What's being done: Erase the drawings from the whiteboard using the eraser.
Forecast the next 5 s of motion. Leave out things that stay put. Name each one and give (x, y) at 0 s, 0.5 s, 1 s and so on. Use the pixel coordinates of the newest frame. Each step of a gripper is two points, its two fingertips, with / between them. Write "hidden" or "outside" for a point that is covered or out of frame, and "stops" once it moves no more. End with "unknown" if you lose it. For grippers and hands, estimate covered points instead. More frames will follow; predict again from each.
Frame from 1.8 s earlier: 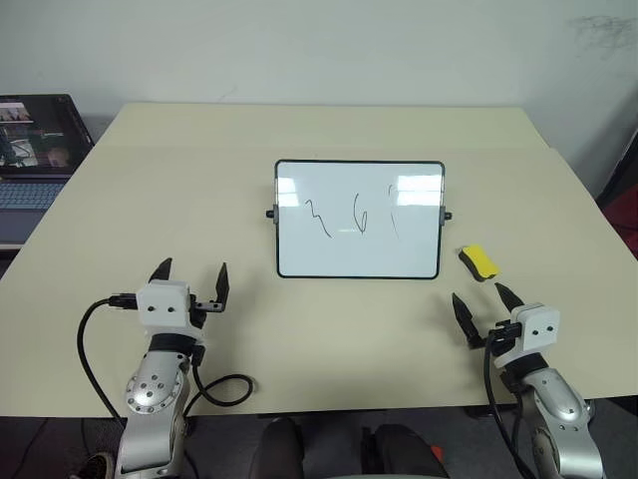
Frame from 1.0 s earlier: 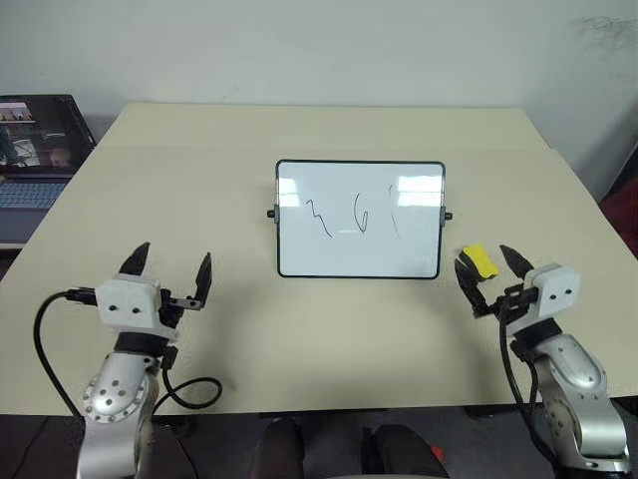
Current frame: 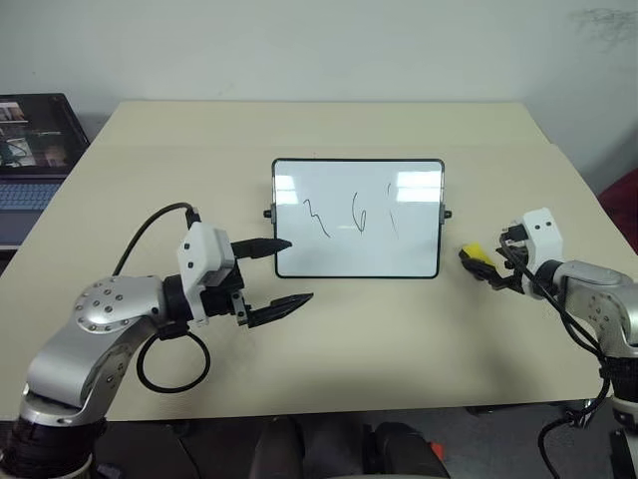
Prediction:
yellow and black eraser: (478, 262) (478, 262) (478, 262) (478, 262) (486, 224) (421, 216) (355, 209) (304, 204) (318, 231) (307, 197) (299, 215)
left gripper: (292, 243)/(313, 293) (296, 247)/(316, 296) (299, 251)/(319, 299) (298, 253)/(318, 301) (234, 231)/(271, 259) (238, 233)/(273, 263) (241, 235)/(274, 267) (244, 237)/(275, 270) (245, 235)/(276, 269) (247, 233)/(278, 267) (251, 233)/(281, 268)
right gripper: (461, 259)/(495, 249) (461, 257)/(493, 247) (461, 255)/(489, 245) (464, 255)/(484, 247) (468, 220)/(492, 209) (405, 215)/(428, 204) (343, 210)/(364, 199) (294, 208)/(313, 197) (308, 234)/(327, 223) (297, 201)/(315, 189) (289, 219)/(308, 207)

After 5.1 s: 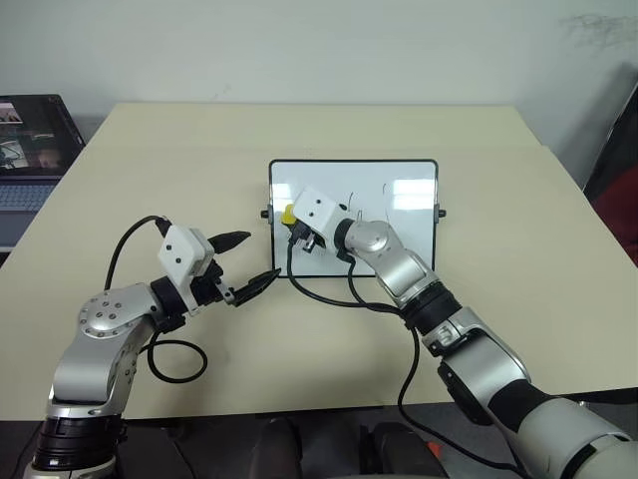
yellow and black eraser: (298, 223) (304, 184) (304, 206) (305, 222) (310, 200) (304, 211) (332, 192) (369, 185) (366, 194) (352, 220) (354, 214)
left gripper: (251, 234)/(281, 268) (254, 235)/(284, 269) (257, 235)/(287, 269) (259, 235)/(289, 268) (260, 233)/(290, 268) (262, 233)/(291, 268) (272, 230)/(300, 267) (289, 225)/(314, 264) (285, 226)/(310, 264) (278, 228)/(305, 264) (267, 227)/(295, 260)
right gripper: (288, 227)/(307, 216) (294, 188)/(313, 176) (295, 211)/(314, 199) (296, 227)/(315, 215) (301, 205)/(320, 193) (295, 216)/(314, 204) (322, 196)/(341, 184) (358, 187)/(377, 176) (354, 196)/(374, 185) (341, 222)/(361, 212) (343, 216)/(363, 205)

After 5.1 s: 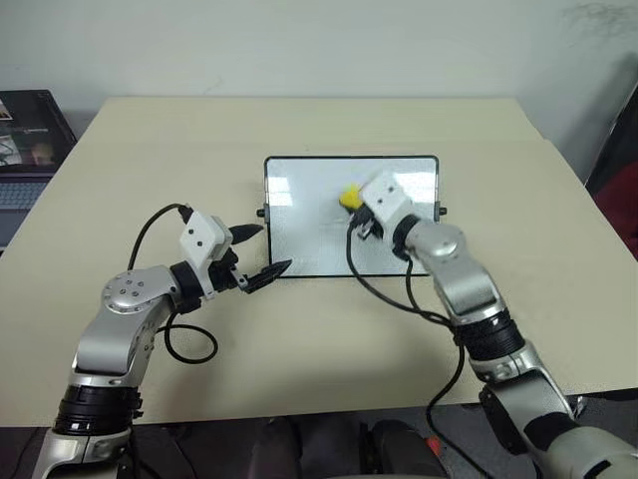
yellow and black eraser: (357, 206) (350, 206) (352, 229) (424, 262) (440, 273) (419, 218) (398, 187) (392, 199) (395, 235) (384, 194) (390, 175)
left gripper: (263, 227)/(292, 259) (262, 233)/(290, 266) (264, 234)/(291, 267) (271, 232)/(300, 264) (274, 231)/(304, 263) (283, 226)/(314, 259) (292, 224)/(321, 258) (291, 227)/(320, 260) (292, 227)/(321, 260) stops
right gripper: (345, 208)/(365, 197) (338, 208)/(358, 197) (340, 230)/(360, 219) (407, 258)/(431, 247) (423, 268)/(447, 258) (402, 216)/(425, 202) (384, 188)/(405, 174) (381, 201)/(400, 190) (384, 237)/(403, 226) (373, 197)/(393, 186) (379, 179)/(399, 167)

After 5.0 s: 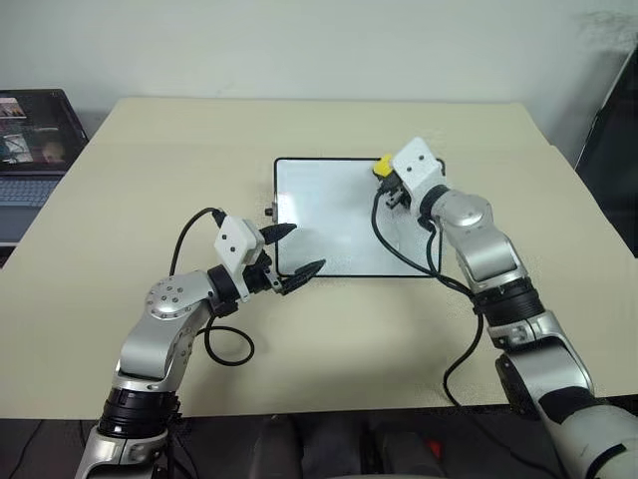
yellow and black eraser: (390, 175) (380, 185) (388, 163) (392, 199) (395, 238) (399, 252) (399, 219) (397, 205) (392, 235) (403, 260) (479, 265)
left gripper: (297, 226)/(326, 260) (297, 226)/(325, 261) (297, 226)/(326, 261) (297, 227)/(326, 262) (297, 228)/(325, 262) (296, 227)/(324, 262) (296, 226)/(325, 261) (296, 226)/(325, 260) (297, 226)/(325, 261) (302, 230)/(329, 266) (320, 245)/(341, 287)
right gripper: (379, 179)/(399, 167) (369, 189)/(389, 177) (377, 167)/(397, 155) (381, 201)/(400, 190) (384, 239)/(403, 229) (388, 254)/(407, 244) (388, 222)/(408, 211) (386, 208)/(406, 197) (381, 237)/(401, 227) (391, 261)/(412, 251) (465, 264)/(487, 253)

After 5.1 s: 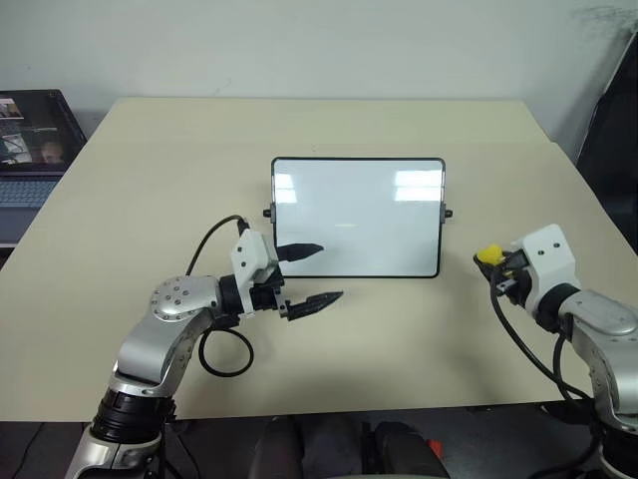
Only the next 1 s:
yellow and black eraser: (494, 266) (505, 279) (504, 281)
left gripper: (324, 247)/(344, 291) (337, 266)/(350, 316) (324, 245)/(345, 289)
right gripper: (480, 264)/(502, 253) (494, 280)/(516, 270) (479, 255)/(518, 241)

